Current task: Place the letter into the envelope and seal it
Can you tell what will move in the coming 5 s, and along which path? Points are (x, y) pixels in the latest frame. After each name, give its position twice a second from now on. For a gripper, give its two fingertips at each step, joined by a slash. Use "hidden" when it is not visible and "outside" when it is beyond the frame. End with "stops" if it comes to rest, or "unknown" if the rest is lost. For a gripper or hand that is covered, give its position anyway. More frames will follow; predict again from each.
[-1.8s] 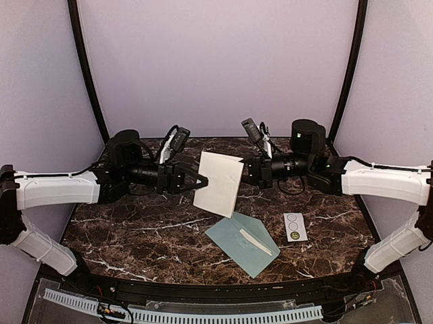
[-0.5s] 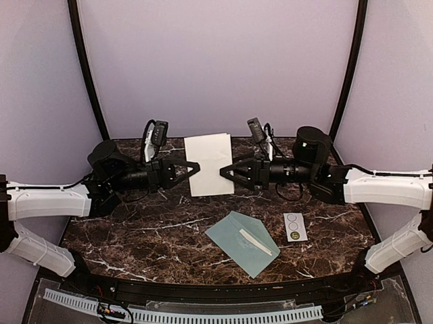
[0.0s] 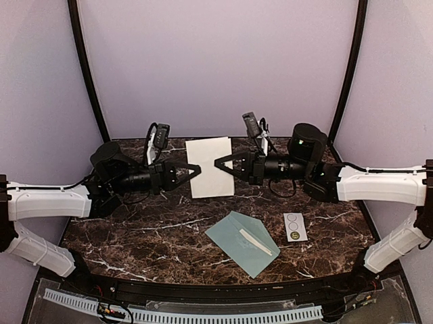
folded white letter: (210, 167) (221, 165) (247, 190) (258, 212) (261, 218) (262, 220) (263, 225) (263, 230) (263, 232) (263, 234) (259, 234)
robot's left gripper: (200, 169)/(200, 169) (199, 175)/(202, 177) (204, 222)/(213, 219) (207, 244)/(219, 238) (211, 246)/(223, 240) (213, 247)/(225, 240) (213, 247)/(225, 241) (214, 248)/(225, 242) (216, 250)/(228, 243) stops
robot's right gripper: (215, 163)/(215, 163) (223, 160)/(223, 160) (253, 185)/(253, 185) (259, 207)/(259, 207) (261, 214)/(261, 214) (262, 214)/(262, 214) (263, 221)/(263, 220) (264, 224)/(264, 223) (265, 228)/(265, 227) (264, 230)/(264, 230) (260, 229)/(261, 229)

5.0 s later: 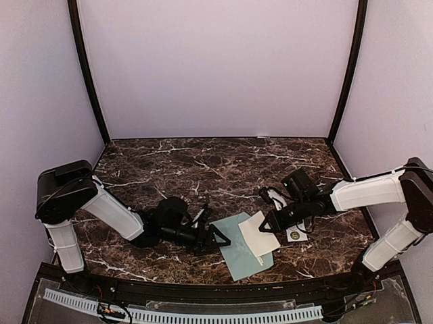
folded white letter: (259, 234) (260, 233) (257, 236) (252, 238) (248, 240) (248, 239) (247, 240) (247, 240) hidden hidden hidden
robot's right gripper: (260, 229)/(261, 229) (262, 228)/(262, 228) (259, 231)/(259, 231) (254, 235)/(254, 235) (246, 234)/(246, 234) (245, 227)/(254, 225) (250, 227)/(258, 225) (254, 232)/(256, 231) (251, 234)/(251, 234) (250, 235)/(250, 235) (251, 233)/(254, 232)

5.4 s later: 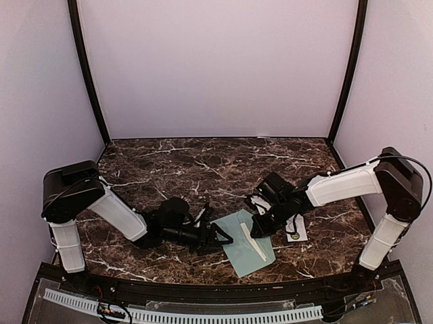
teal envelope: (243, 242) (241, 241) (235, 240) (224, 237) stops
white sticker sheet: (295, 227) (295, 227) (295, 227) (295, 227) (295, 227) (295, 227) (295, 227) (289, 228) (282, 230) (274, 235) (273, 235)
round gold seal sticker: (295, 236) (295, 236) (295, 236) (295, 236) (295, 236) (295, 236) (295, 236) (290, 236) (283, 239) (273, 243) (273, 244)
robot's left gripper: (222, 248)/(232, 241) (221, 248)/(231, 241) (212, 238)/(222, 230) (194, 224)/(208, 218) (181, 203)/(198, 199) (173, 198)/(191, 194) (173, 198)/(190, 194) (172, 199)/(190, 195) (173, 200)/(190, 196) (200, 203)/(216, 200) (257, 218)/(273, 216)
robot's right gripper: (252, 236)/(252, 236) (249, 236)/(250, 236) (239, 236)/(239, 236) (227, 222)/(237, 221) (263, 199)/(287, 198) (282, 219)/(307, 218) (285, 216)/(303, 216) (289, 215)/(296, 215) (283, 216)/(284, 216) (281, 219)/(288, 220) (281, 221)/(289, 223)

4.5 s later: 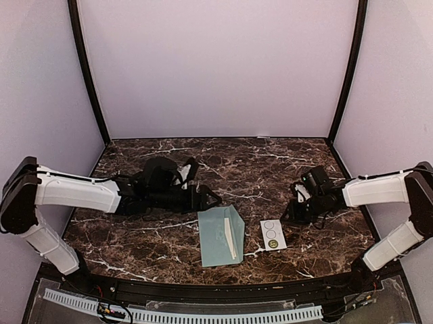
white sticker sheet: (273, 235) (273, 235) (273, 235) (273, 235) (272, 236) (272, 235) (268, 216) (259, 195) (242, 192) stops
round gold seal sticker: (273, 244) (273, 244) (273, 244) (273, 244) (271, 244) (270, 244) (267, 227) (258, 209) (242, 208) stops
robot's left gripper: (206, 204)/(221, 201) (258, 219)/(273, 217) (256, 230)/(272, 228) (258, 232)/(274, 230) (260, 231)/(276, 229) (261, 231)/(276, 229) (256, 198)/(273, 198) (226, 193)/(241, 195) (229, 197)/(235, 197) stops
robot's right gripper: (282, 219)/(288, 220) (281, 221)/(288, 223) (278, 221)/(284, 223) (276, 221)/(282, 224) (274, 223)/(279, 226) (275, 227)/(276, 228) (278, 203)/(278, 203) (258, 182)/(258, 182) (245, 182)/(245, 182) stops

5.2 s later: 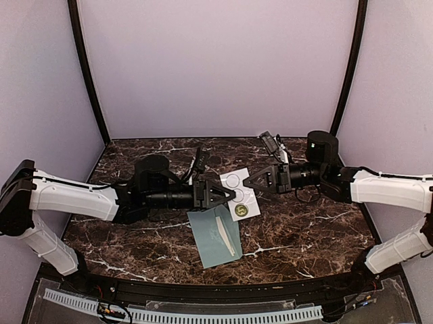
white sticker sheet: (240, 194) (238, 196) (232, 200) (228, 202) (227, 202) (227, 202) (227, 202) (227, 204) (210, 198) (160, 199) (153, 203)
round gold seal sticker: (242, 211) (240, 212) (235, 213) (231, 214) (230, 215) (230, 215) (230, 215) (231, 215) (231, 206) (244, 197) (256, 193)
robot's left gripper: (230, 197)/(235, 195) (235, 196)/(235, 195) (226, 198)/(226, 197) (226, 199)/(226, 199) (226, 200)/(227, 200) (226, 200)/(227, 200) (227, 200)/(227, 200) (224, 201)/(225, 201) (209, 196)/(210, 195) (147, 190)/(150, 187) (119, 187)/(134, 178)
robot's right gripper: (244, 184)/(244, 184) (242, 185)/(242, 185) (249, 187)/(255, 185) (237, 211)/(242, 208) (234, 213)/(237, 210) (232, 213)/(234, 212) (232, 214)/(233, 214) (231, 212)/(231, 212) (233, 203)/(233, 203) (247, 193)/(247, 193) (259, 190)/(259, 190)

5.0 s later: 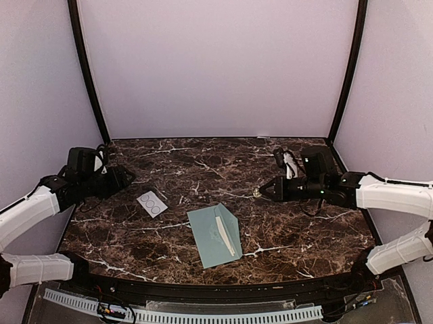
teal envelope: (216, 236) (216, 236) (216, 236) (215, 236) (207, 243) (205, 245) (205, 245) (209, 246) (212, 247) (215, 239) (215, 236)
round gold seal sticker: (257, 192) (270, 196) (273, 199) (273, 199) (272, 200) (261, 204) (241, 213) (227, 217) (218, 219) (228, 200) (249, 196)
robot's left gripper: (122, 185)/(136, 176) (191, 175)/(204, 172) (241, 195)/(254, 195) (233, 211)/(246, 212) (225, 218)/(237, 220) (199, 214)/(211, 215) (180, 242)/(188, 242) (188, 237)/(193, 237) (194, 234)/(198, 234) (209, 223)/(213, 223) (206, 201)/(222, 209)
robot's right gripper: (261, 190)/(261, 190) (275, 193)/(275, 193) (277, 195)/(277, 195) (277, 196)/(277, 196) (277, 197)/(277, 197) (264, 203)/(265, 203) (242, 213)/(242, 213) (227, 209)/(227, 209) (219, 219)/(219, 219) (229, 200)/(229, 200) (254, 193)/(254, 193)

